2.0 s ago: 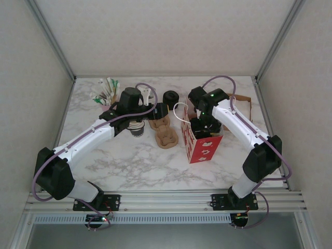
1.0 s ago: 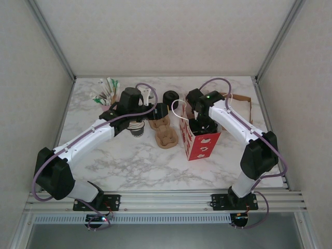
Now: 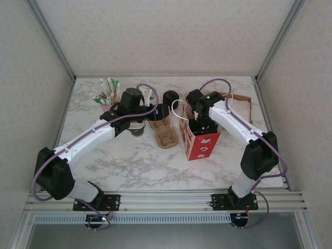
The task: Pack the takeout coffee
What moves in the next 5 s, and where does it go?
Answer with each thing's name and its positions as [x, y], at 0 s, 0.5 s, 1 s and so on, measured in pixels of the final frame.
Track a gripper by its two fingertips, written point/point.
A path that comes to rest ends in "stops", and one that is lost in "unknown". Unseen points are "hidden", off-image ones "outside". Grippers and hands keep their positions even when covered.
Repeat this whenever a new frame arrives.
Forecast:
robot's left gripper: [160, 110]/[169, 110] [160, 110]/[169, 110] [160, 111]/[169, 110] [160, 110]/[170, 109] [160, 110]/[170, 109] [160, 110]/[170, 109] [160, 110]/[170, 109] [160, 109]/[169, 108] [158, 107]/[168, 106] [155, 104]/[165, 104] [151, 99]/[162, 100]
robot's right gripper: [193, 136]/[206, 135] [192, 136]/[207, 135] [192, 136]/[207, 134] [192, 137]/[209, 135] [192, 135]/[210, 133] [192, 134]/[210, 132] [192, 133]/[211, 131] [193, 130]/[212, 128] [193, 127]/[213, 125] [195, 123]/[214, 122] [199, 118]/[216, 118]

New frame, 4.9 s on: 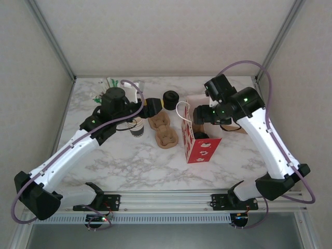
robot's left gripper: [152, 101]/[162, 101] [147, 94]/[159, 97] [141, 95]/[154, 99] [134, 97]/[148, 100] [133, 101]/[149, 100] [116, 93]/[134, 89] [101, 81]/[115, 76] [111, 75]/[118, 72] [110, 78]/[118, 76] stops
robot's right gripper: [199, 119]/[216, 119] [202, 113]/[218, 113] [209, 118]/[225, 118] [219, 121]/[237, 122] [212, 109]/[235, 111] [224, 93]/[245, 101] [234, 89]/[246, 98] [231, 89]/[242, 98] [228, 90]/[240, 98] stops

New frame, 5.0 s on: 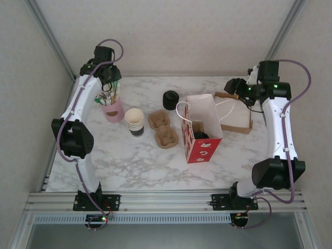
robot's left gripper: [110, 77]/[116, 75] [110, 77]/[116, 74] [110, 76]/[116, 74] [108, 77]/[116, 74] [111, 78]/[116, 77] [113, 78]/[113, 77] [111, 76]/[111, 76] [108, 74]/[108, 74] [105, 71]/[105, 71] [105, 79]/[110, 77] [105, 79]/[110, 77]
robot's right gripper: [227, 89]/[238, 97] [207, 88]/[217, 94] [199, 84]/[211, 88] stops

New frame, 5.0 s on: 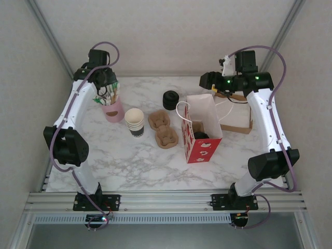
green wrapped straw: [114, 94] [114, 94] [114, 94] [114, 94] [114, 93] [114, 93] [113, 90] [115, 77] [122, 60] [160, 76] [198, 92]
robot's left gripper: [105, 79]/[109, 77] [108, 80]/[113, 78] [110, 81]/[115, 80] [113, 81]/[114, 80] [113, 82]/[116, 81] [114, 81]/[114, 81] [111, 77]/[111, 77] [105, 63]/[106, 63] [109, 44]/[109, 44] [155, 53]/[155, 53] [192, 74]/[192, 74]
robot's right gripper: [200, 84]/[212, 88] [200, 84]/[212, 89] [200, 85]/[212, 89] [200, 85]/[211, 90] [200, 86]/[211, 91] [200, 86]/[211, 91] [200, 86]/[211, 91] [202, 85]/[213, 89] [216, 83]/[230, 88] [239, 99]/[256, 108] [241, 108]/[258, 118]

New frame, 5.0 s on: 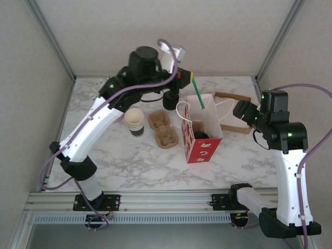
green wrapped straw: [198, 92] [199, 108] [200, 122] [205, 135] stops
robot's left gripper: [192, 74]/[193, 74] [206, 93]/[206, 93] [207, 101]/[212, 105] [199, 80]/[214, 88] [178, 59]/[193, 61] [177, 80]/[189, 77] [179, 86]/[191, 84] [187, 97]/[199, 96] stops
robot's right gripper: [240, 108]/[258, 118] [239, 114]/[254, 125] [237, 112]/[250, 124] [236, 109]/[249, 121] [238, 99]/[251, 111] [229, 93]/[241, 102] [222, 103]/[233, 108] [221, 108]/[231, 112] [221, 112]/[230, 115] [222, 112]/[228, 114] [223, 108]/[229, 110]

